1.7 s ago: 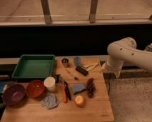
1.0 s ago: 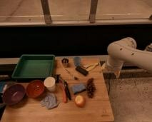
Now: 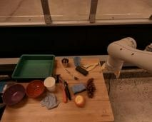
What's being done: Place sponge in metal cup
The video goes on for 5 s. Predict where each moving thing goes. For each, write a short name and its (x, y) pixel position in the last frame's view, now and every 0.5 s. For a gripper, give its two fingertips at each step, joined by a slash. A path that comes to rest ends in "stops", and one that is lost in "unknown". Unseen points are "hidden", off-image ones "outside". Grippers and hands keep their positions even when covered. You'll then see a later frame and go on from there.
robot's right gripper: (101, 72)/(116, 76) (94, 71)/(109, 74) (77, 70)/(92, 72) (74, 71)/(88, 72) (79, 78)/(92, 81) (75, 87)/(88, 91) (69, 85)/(83, 88) (69, 84)/(83, 87) (67, 86)/(81, 88) (69, 86)/(82, 89) (72, 84)/(84, 88)

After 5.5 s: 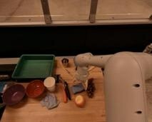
blue sponge: (79, 89) (79, 88) (78, 88) (78, 86) (77, 81) (76, 74) (74, 64) (69, 57) (70, 56) (69, 54) (68, 54)
robot's right gripper: (74, 86)/(86, 90) (75, 87)/(86, 91) (77, 87)/(84, 89) (79, 85)/(80, 86) (79, 81)/(80, 81) (80, 73)/(81, 73) (79, 62)/(80, 62) (73, 56)/(74, 56) (73, 56)/(74, 56) (72, 53)/(73, 53) (71, 53)/(72, 53)

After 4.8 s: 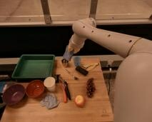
blue sponge: (68, 53) (68, 54) (68, 54) (68, 54) (67, 55) (66, 56) (66, 56) (65, 55) (65, 55) (64, 57) (64, 59)
robot's right gripper: (72, 53)/(72, 53) (71, 53)/(72, 53) (70, 53)/(71, 53) (71, 54)/(72, 54) (71, 54)/(71, 54) (69, 54)/(70, 54) (68, 55)/(69, 55) (68, 54)/(69, 54) (68, 54)/(69, 54) (67, 56)/(67, 56) (65, 59)/(68, 59)

